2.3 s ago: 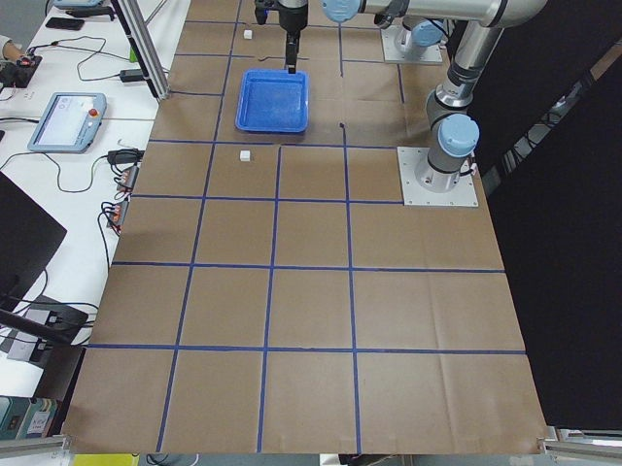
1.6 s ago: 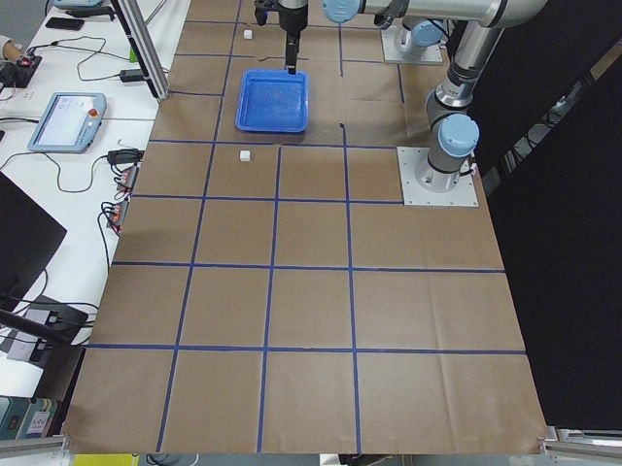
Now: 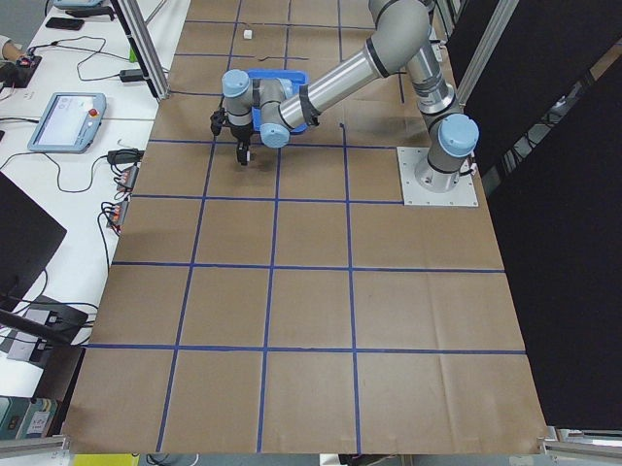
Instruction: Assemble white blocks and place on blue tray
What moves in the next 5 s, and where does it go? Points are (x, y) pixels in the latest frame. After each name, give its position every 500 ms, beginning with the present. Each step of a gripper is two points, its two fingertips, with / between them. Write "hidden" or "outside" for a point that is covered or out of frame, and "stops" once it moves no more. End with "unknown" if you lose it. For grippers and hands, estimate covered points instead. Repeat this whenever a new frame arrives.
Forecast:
white block: (245, 155) (245, 153) (247, 146) (258, 124) (269, 106) (271, 107) stops
white block: (248, 34) (248, 34) (248, 34) (248, 34) (248, 33) (249, 26) (250, 19) (260, 20) (271, 28) (266, 53) (264, 76)
left gripper: outside outside (241, 22)/(262, 23) (241, 28)/(259, 29) (241, 31)/(256, 32) (244, 25)/(256, 26) (246, 18)/(256, 19) (256, 20)/(265, 20) (267, 27)/(275, 28) (262, 52)/(271, 53) (260, 74)/(268, 75)
right gripper: (243, 164)/(245, 152) (242, 160)/(245, 151) (244, 152)/(249, 145) (254, 126)/(262, 123) (263, 104)/(274, 104) (262, 101)/(279, 102) (261, 98)/(284, 99) (267, 83)/(294, 83) (278, 67)/(307, 64) (288, 64)/(307, 53) (297, 61)/(307, 45)

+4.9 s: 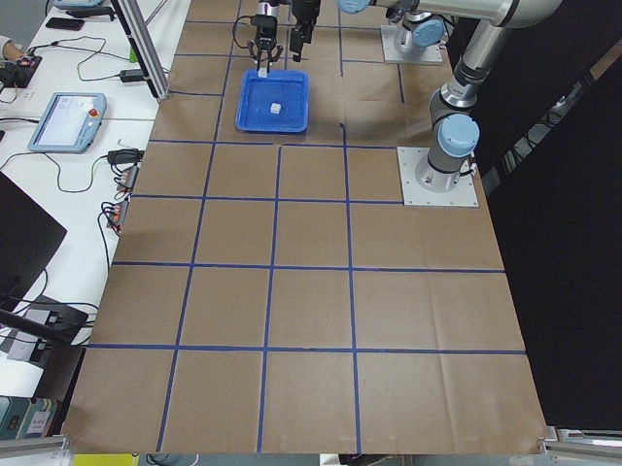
white block: (262, 73) (267, 86) (272, 97) (276, 100) stops
left gripper: (259, 71)/(267, 72) (264, 84)/(272, 85) (268, 95)/(277, 96) (272, 98)/(281, 99) stops

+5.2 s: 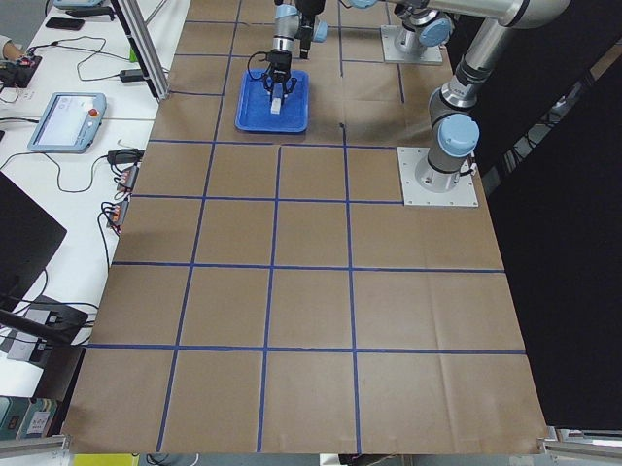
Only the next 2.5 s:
left gripper: (271, 101)/(283, 102) (266, 87)/(281, 90) (260, 74)/(279, 79) outside outside outside

